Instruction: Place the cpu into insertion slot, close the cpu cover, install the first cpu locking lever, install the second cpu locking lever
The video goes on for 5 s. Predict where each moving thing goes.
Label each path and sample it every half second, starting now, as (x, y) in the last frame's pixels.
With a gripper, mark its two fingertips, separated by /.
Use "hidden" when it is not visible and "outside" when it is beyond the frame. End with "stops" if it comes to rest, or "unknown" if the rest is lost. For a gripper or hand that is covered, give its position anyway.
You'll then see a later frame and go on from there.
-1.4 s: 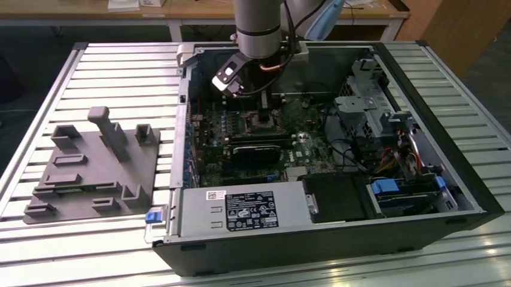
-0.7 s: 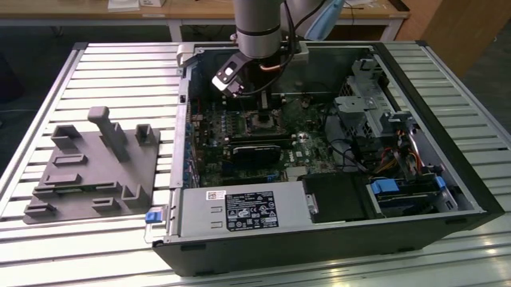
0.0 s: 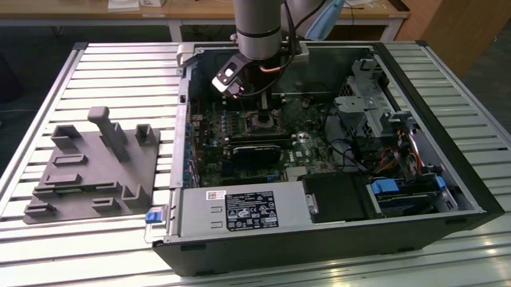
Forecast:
gripper: (264, 123)/(264, 123) (264, 124)/(264, 123) (264, 124)/(264, 124) (264, 124)/(264, 124) (264, 124)/(264, 124) (264, 124)/(264, 124) (264, 122)/(264, 122) (265, 118)/(265, 118) (265, 114)/(265, 114) (266, 111)/(266, 110) (266, 110)/(266, 110)

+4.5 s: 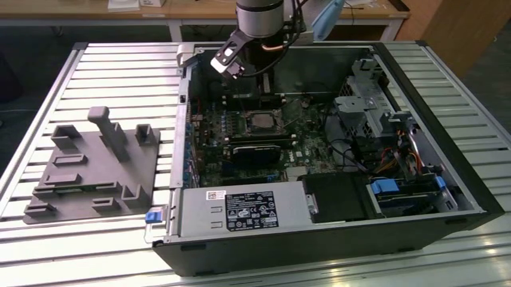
gripper: (266, 111)/(266, 110) (266, 110)/(266, 110) (266, 110)/(266, 110) (266, 110)/(266, 110) (270, 110)/(269, 110) (275, 109)/(275, 109) (281, 109)/(281, 109) (287, 108)/(286, 108) (291, 108)/(291, 108) (295, 108)/(295, 108) (299, 108)/(299, 107)

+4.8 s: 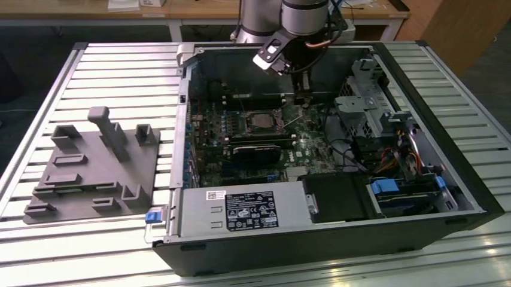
gripper: (298, 108)/(298, 108) (302, 108)/(302, 107) (306, 107)/(306, 107) (309, 107)/(309, 107) (308, 109)/(308, 109) (308, 111)/(308, 111) (307, 111)/(307, 111) (302, 112)/(302, 112) (297, 113)/(297, 113) stops

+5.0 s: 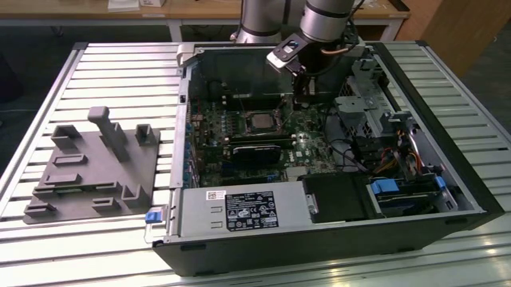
metal CPU socket cover: (284, 110) (280, 110) (277, 109) (274, 109) (272, 110) (269, 111) (267, 113) (265, 114) (263, 116) stops
gripper: (293, 113)/(293, 113) (287, 114)/(287, 113) (280, 114)/(280, 114) (279, 114)/(278, 114) (278, 115)/(278, 115) (275, 116)/(275, 115) (271, 116)/(271, 116) (268, 116)/(268, 116) (265, 118)/(265, 117) stops

